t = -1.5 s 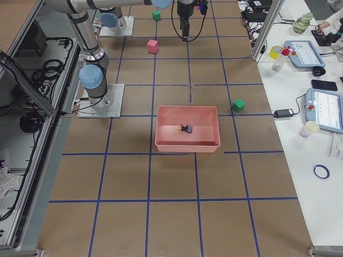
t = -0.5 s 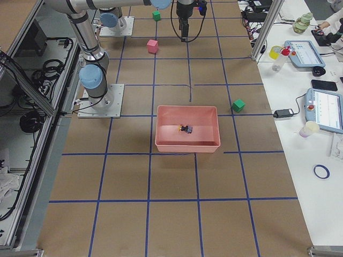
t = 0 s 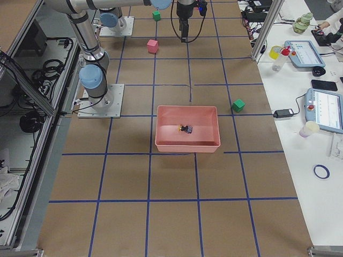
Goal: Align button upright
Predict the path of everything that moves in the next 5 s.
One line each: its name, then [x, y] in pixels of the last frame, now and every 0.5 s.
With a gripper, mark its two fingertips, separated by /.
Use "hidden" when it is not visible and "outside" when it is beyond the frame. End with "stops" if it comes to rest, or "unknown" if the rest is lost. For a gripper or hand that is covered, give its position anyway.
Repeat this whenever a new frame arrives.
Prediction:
yellow-capped push button: [185, 129] [185, 129] [185, 129] [185, 129] [185, 129] [185, 129] [185, 129] [186, 128] [188, 126] [190, 124] [197, 103]
robot's right gripper: [182, 31]/[183, 42] [187, 46]/[186, 57] [188, 80]/[183, 92] [186, 102]/[181, 113] [186, 114]/[181, 126] [187, 123]/[183, 135] [186, 124]/[183, 136] [183, 125]/[180, 136] [183, 128]/[181, 133] [186, 121]/[185, 126] [195, 105]/[194, 109]

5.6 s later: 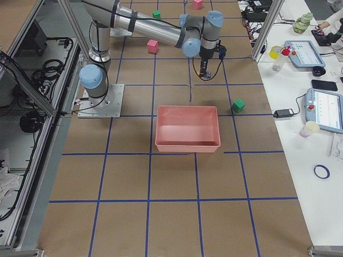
yellow-capped push button: [205, 74] [203, 66] [201, 58] [198, 54] stops
robot's left gripper: outside outside outside outside outside outside outside/[189, 6] [186, 15]/[187, 22] [187, 31]/[188, 38] [190, 43]/[190, 50] [193, 47]/[194, 54]
robot's right gripper: [201, 73]/[201, 76] [202, 61]/[202, 64] [199, 55]/[199, 58] [196, 52]/[196, 55] [195, 51]/[195, 55] [196, 45]/[196, 54] [194, 40]/[194, 51] [185, 40]/[186, 50] [181, 37]/[182, 47] stops

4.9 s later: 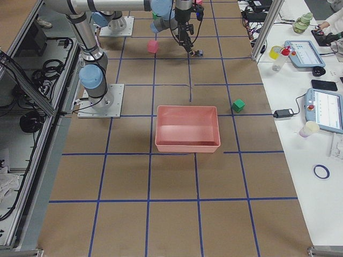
yellow-capped push button: [197, 53] [197, 53] [198, 53] [196, 52] [194, 51] [191, 50] [191, 51] [190, 52] stops
robot's left gripper: [193, 47]/[193, 54] [193, 49]/[193, 56] [194, 52]/[194, 56] [198, 49]/[198, 52] [198, 44]/[199, 47] [187, 49]/[190, 51] [188, 50]/[192, 52] [189, 49]/[193, 51] [187, 51]/[191, 52] [187, 49]/[194, 52] [187, 38]/[196, 41]

